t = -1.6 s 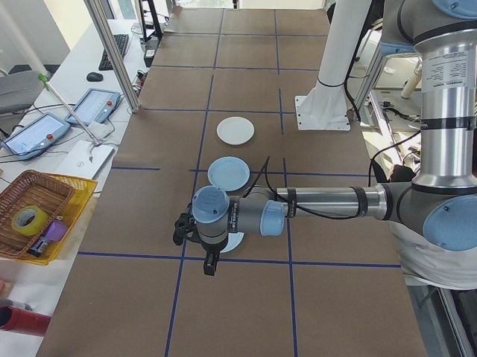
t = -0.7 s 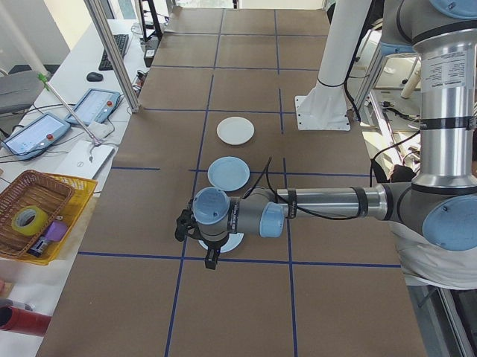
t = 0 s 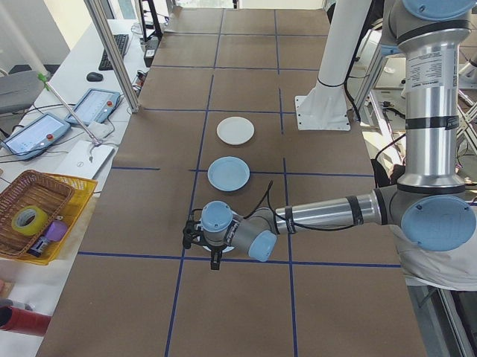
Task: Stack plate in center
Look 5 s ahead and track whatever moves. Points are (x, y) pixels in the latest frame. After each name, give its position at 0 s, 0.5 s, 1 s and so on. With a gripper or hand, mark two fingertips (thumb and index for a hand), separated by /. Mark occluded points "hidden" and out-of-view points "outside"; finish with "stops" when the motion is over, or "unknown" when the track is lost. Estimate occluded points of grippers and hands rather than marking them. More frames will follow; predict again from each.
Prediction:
light blue plate: (221, 231) (221, 229) (221, 228) (222, 226) (225, 222) (224, 209) (220, 192) (217, 174) (223, 173) (227, 172) (228, 173)
black robot gripper: (212, 269)/(218, 270) (213, 271)/(219, 271) (213, 270)/(219, 270) (213, 265)/(219, 265) (217, 259)/(221, 260) (216, 242)/(220, 243) (213, 219)/(218, 220) (210, 196)/(215, 198) (215, 190)/(221, 192) (218, 181)/(224, 182) (218, 164)/(224, 165)
human hand: outside outside outside outside outside outside outside (462, 164)/(468, 158) (437, 168)/(435, 164) (415, 173)/(409, 170) (404, 178)/(397, 177)

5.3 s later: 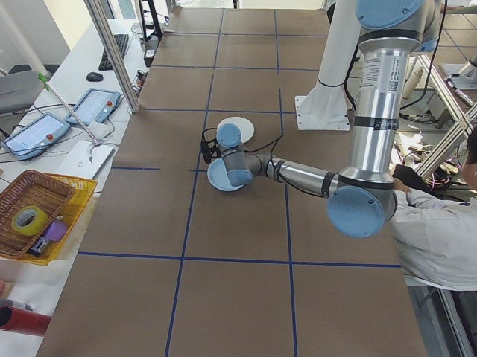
white plate: (236, 131) (236, 131) (236, 131) (236, 131) (234, 122) (233, 136) (232, 151) (231, 163) (230, 166) stops
black robot gripper: (218, 155)/(224, 156) (226, 143)/(231, 144) (229, 139)/(235, 140) (230, 139)/(236, 140) (225, 133)/(231, 134) (220, 149)/(226, 150) (215, 166)/(221, 168) (211, 179)/(217, 182) (210, 183)/(216, 185) (210, 190)/(217, 192) (211, 205)/(218, 207)

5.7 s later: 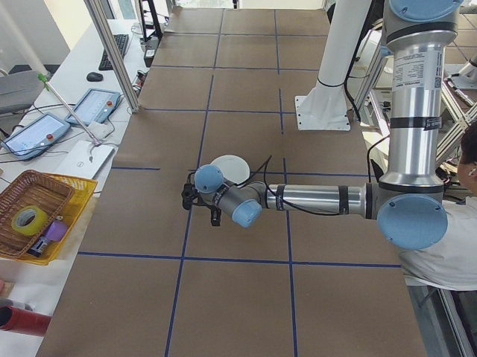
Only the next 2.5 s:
black robot gripper: (212, 225)/(219, 226) (200, 245)/(208, 246) (196, 256)/(203, 257) (196, 260)/(204, 262) (197, 262)/(205, 264) (198, 265)/(205, 266)

